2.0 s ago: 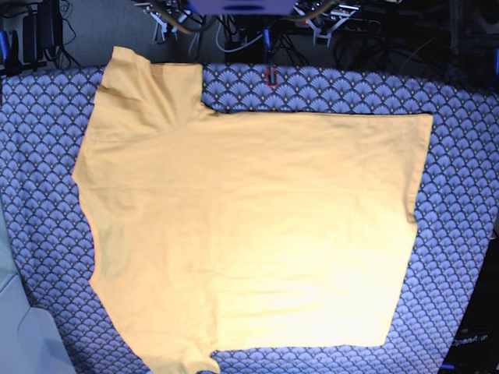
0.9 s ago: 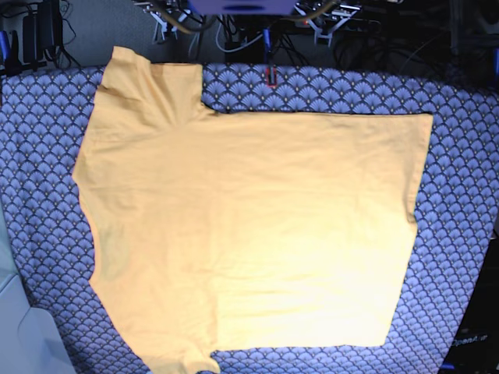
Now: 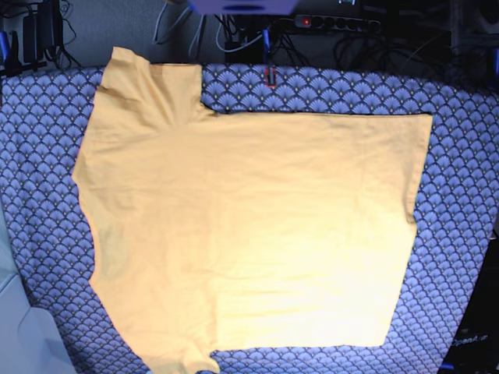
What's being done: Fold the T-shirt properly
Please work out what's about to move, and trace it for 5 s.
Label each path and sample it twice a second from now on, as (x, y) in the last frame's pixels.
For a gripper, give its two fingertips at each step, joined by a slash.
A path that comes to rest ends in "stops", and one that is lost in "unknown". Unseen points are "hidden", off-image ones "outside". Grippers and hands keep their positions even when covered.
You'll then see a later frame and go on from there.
robot's left gripper: outside outside outside outside (441, 82)/(441, 82) (475, 115)/(457, 119) (479, 122)/(460, 125) (480, 124)/(461, 127) (480, 124)/(461, 127) (481, 129)/(463, 134) (444, 134)/(421, 139)
robot's right gripper: outside outside outside (104, 30)/(103, 30) (136, 87)/(134, 87) (115, 111)/(98, 113) (101, 109)/(87, 109) (115, 91)/(102, 90) (117, 99)/(107, 97) (115, 92)/(114, 91) (114, 91)/(113, 91)

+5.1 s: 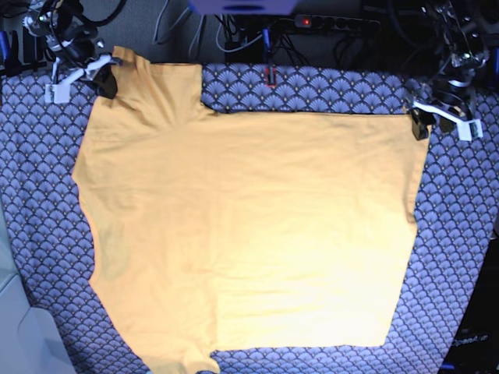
yellow T-shirt: (238, 219) (238, 219) (238, 219) (238, 220) (236, 223) (234, 227) (235, 227) (235, 227) (235, 226) (237, 235) (241, 258)
robot's left gripper: (440, 132)/(417, 138) (435, 125)/(413, 131) (422, 125)/(421, 126) (427, 141)/(426, 142) (441, 179)/(440, 179) (437, 177)/(436, 177) (437, 172)/(435, 172) (437, 172)/(435, 173) (437, 173)/(435, 173) (442, 185)/(441, 185) (438, 202)/(436, 203)
robot's right gripper: (115, 91)/(113, 91) (115, 91)/(113, 90) (115, 91)/(113, 91) (101, 105)/(99, 105) (84, 151)/(82, 152) (91, 116)/(88, 117) (114, 105)/(95, 107) (121, 111)/(104, 111) (124, 109)/(123, 109) (107, 127)/(106, 127) (90, 188)/(88, 189)

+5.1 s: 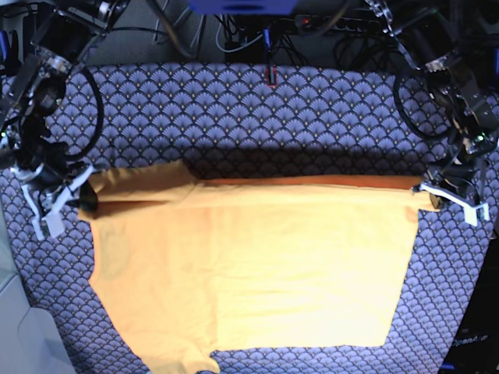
yellow T-shirt: (242, 263) (243, 269) (242, 271) stops
robot's left gripper: (436, 206)/(435, 206) (434, 230)/(433, 230) (415, 260)/(413, 260) (422, 263)/(421, 263) (420, 272)/(418, 272) (420, 272)/(418, 272) (429, 268)/(411, 275) (438, 233)/(418, 237) (432, 212)/(409, 217) stops
robot's right gripper: (93, 202)/(92, 202) (115, 248)/(114, 248) (118, 262)/(117, 262) (109, 272)/(107, 271) (123, 270)/(121, 270) (118, 276)/(116, 276) (118, 276)/(114, 276) (101, 257)/(80, 257) (100, 224)/(79, 224) (101, 220)/(80, 220) (93, 219)/(72, 219)

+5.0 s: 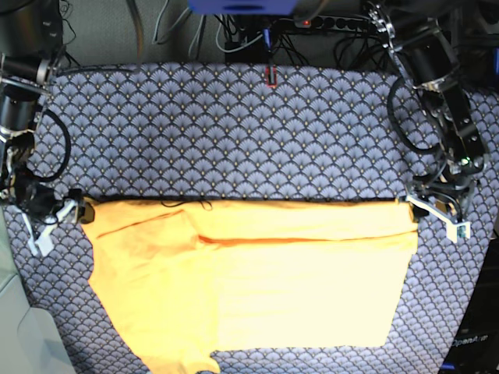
yellow T-shirt: (242, 275) (242, 275) (242, 275) (242, 275) (242, 275) (242, 275) (245, 268) (249, 248) (248, 218) (246, 197) (244, 190)
robot's left gripper: (434, 215)/(411, 220) (436, 221)/(413, 225) (427, 219)/(406, 224) (437, 211)/(417, 219) (426, 205)/(406, 214) (416, 213)/(406, 217) (418, 209)/(417, 209) (432, 187)/(430, 187) (445, 155)/(444, 156) (442, 125)/(441, 125) (444, 117)/(438, 119)
robot's right gripper: (93, 219)/(72, 219) (105, 209)/(84, 208) (98, 209)/(91, 209) (96, 208)/(93, 208) (97, 208)/(94, 208) (97, 207)/(94, 207) (95, 198)/(94, 198) (99, 168)/(97, 168) (81, 127)/(79, 127) (84, 100)/(82, 101) (85, 93)/(83, 93)

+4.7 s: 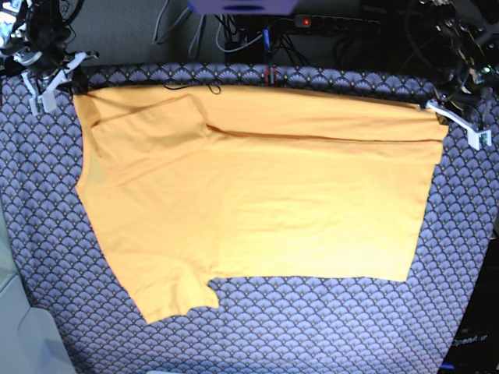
robot's left gripper: (442, 122)/(441, 122) (449, 111)/(434, 113) (475, 114)/(460, 117) (483, 184)/(468, 187) (479, 202)/(455, 206) (480, 197)/(450, 202) (481, 193)/(450, 198) (484, 189)/(453, 193) (481, 185)/(450, 189) (475, 185)/(444, 189) (476, 184)/(445, 188)
robot's right gripper: (85, 92)/(83, 92) (91, 94)/(77, 97) (31, 111)/(13, 111) (63, 237)/(45, 238) (115, 248)/(98, 248) (123, 256)/(106, 256) (125, 246)/(107, 246) (134, 243)/(118, 244) (104, 254)/(102, 254) (117, 258)/(99, 258) (119, 251)/(102, 251)

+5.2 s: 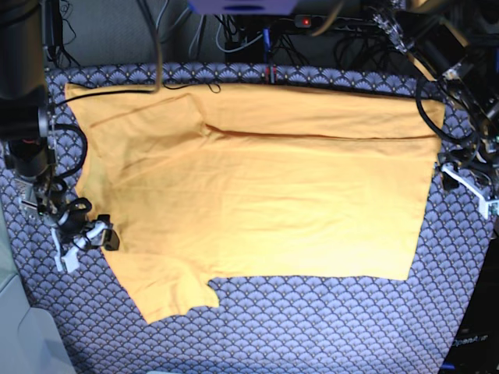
robot's left gripper: (475, 183)/(445, 187) (477, 179)/(446, 182) (440, 239)/(409, 242) (413, 252)/(385, 258) (416, 246)/(388, 255) (411, 245)/(396, 250) (411, 244)/(410, 244) (397, 243)/(396, 243) stops
robot's right gripper: (118, 247)/(101, 246) (118, 242)/(110, 242) (119, 247)/(116, 247) (117, 246)/(114, 246) (114, 246)/(111, 246) (109, 245)/(106, 245) (108, 244)/(107, 244) (109, 244)/(107, 244) (114, 240)/(113, 241) (121, 241)/(120, 241) (112, 246)/(110, 246)

